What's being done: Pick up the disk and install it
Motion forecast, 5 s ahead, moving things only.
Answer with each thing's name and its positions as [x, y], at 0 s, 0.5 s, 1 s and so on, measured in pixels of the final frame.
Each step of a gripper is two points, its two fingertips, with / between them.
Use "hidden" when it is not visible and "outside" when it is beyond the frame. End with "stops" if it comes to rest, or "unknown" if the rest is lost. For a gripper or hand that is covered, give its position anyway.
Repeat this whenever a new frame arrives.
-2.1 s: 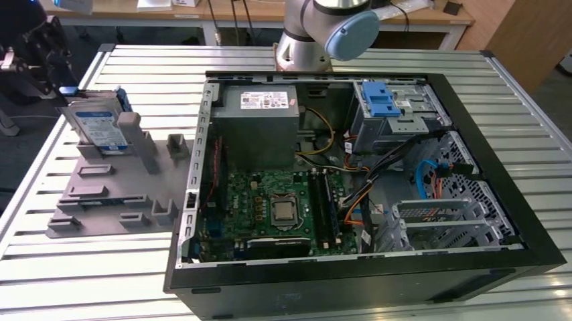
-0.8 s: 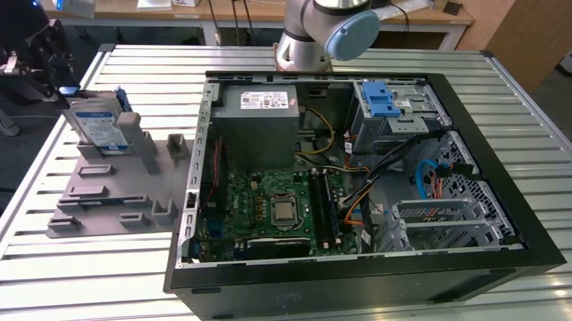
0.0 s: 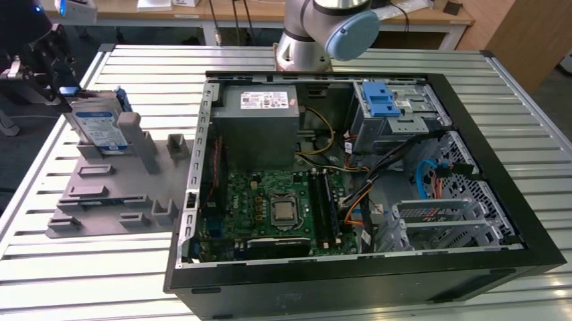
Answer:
gripper: [78, 96]/[69, 115] [79, 96]/[69, 115] [80, 99]/[71, 118] [82, 102]/[73, 121] [82, 103]/[74, 122] stops

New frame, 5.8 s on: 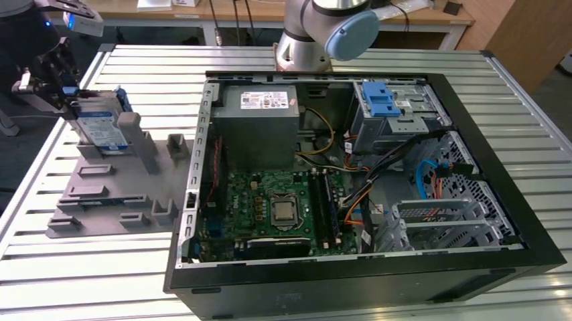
hard disk in blue caddy: [101, 122] [101, 122] [101, 122] [100, 121] [100, 119] [98, 117] [97, 114] [95, 111] [93, 109] [92, 106] [90, 103]
gripper: [83, 106]/[75, 122] [82, 109]/[76, 120] [82, 109]/[77, 120] [81, 108]/[76, 118] [80, 106]/[74, 117] [78, 103]/[73, 114] [76, 101]/[71, 112] [74, 97]/[68, 108] [72, 95]/[67, 106] [70, 92]/[65, 103] [68, 89]/[62, 100]

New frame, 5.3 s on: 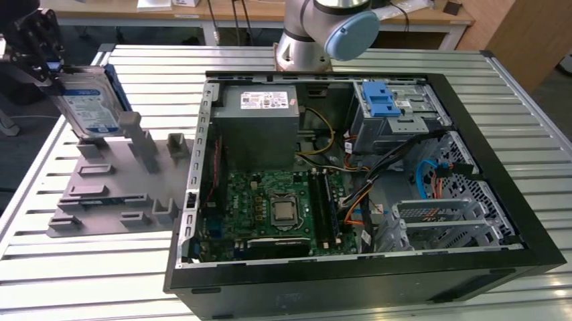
hard disk in blue caddy: [89, 102] [88, 100] [87, 98] [85, 96] [84, 94] [83, 92] [82, 90] [80, 87] [78, 83] [76, 80] [75, 77]
gripper: [67, 87]/[61, 98] [66, 85]/[60, 96] [64, 82]/[57, 93] [63, 81]/[57, 92] [61, 78]/[55, 89] [60, 77]/[54, 88] [59, 74]/[52, 85] [56, 71]/[50, 82] [54, 67]/[47, 78] [52, 64]/[45, 75] [49, 60]/[42, 71]

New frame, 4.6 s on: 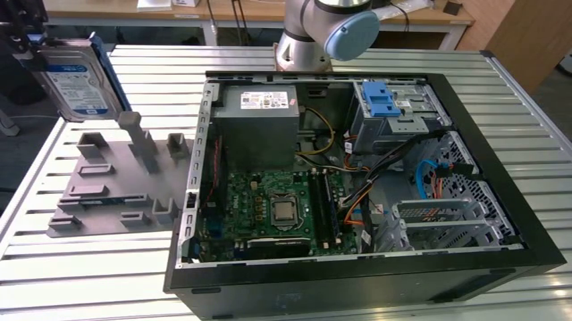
hard disk in blue caddy: [76, 79] [75, 77] [73, 74] [72, 72] [70, 70] [69, 67] [67, 65] [66, 62] [64, 59] [62, 56] [60, 53]
gripper: [51, 63]/[44, 74] [49, 60]/[42, 71] [47, 57]/[40, 68] [46, 55]/[38, 66] [44, 52]/[37, 63] [43, 50]/[35, 61] [41, 47]/[33, 58] [39, 44]/[30, 55] [36, 41]/[28, 51] [34, 37]/[26, 48] [32, 34]/[23, 45]

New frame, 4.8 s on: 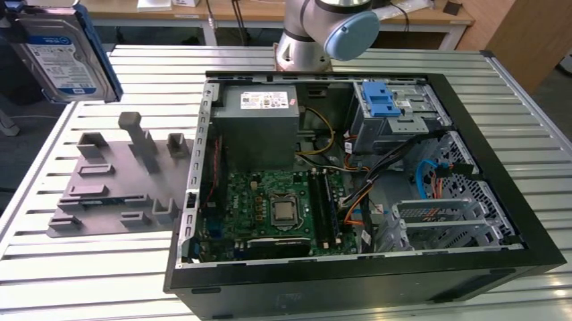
hard disk in blue caddy: [61, 54] [59, 51] [57, 48] [55, 44] [51, 38] [48, 33] [45, 27] [42, 23] [40, 19] [38, 16] [36, 12]
gripper: [33, 35]/[24, 46] [31, 32]/[22, 43] [28, 29]/[19, 39] [25, 23]/[16, 34] [21, 17]/[11, 28] [17, 11]/[7, 21] [12, 4]/[2, 15] [10, 1]/outside outside outside outside

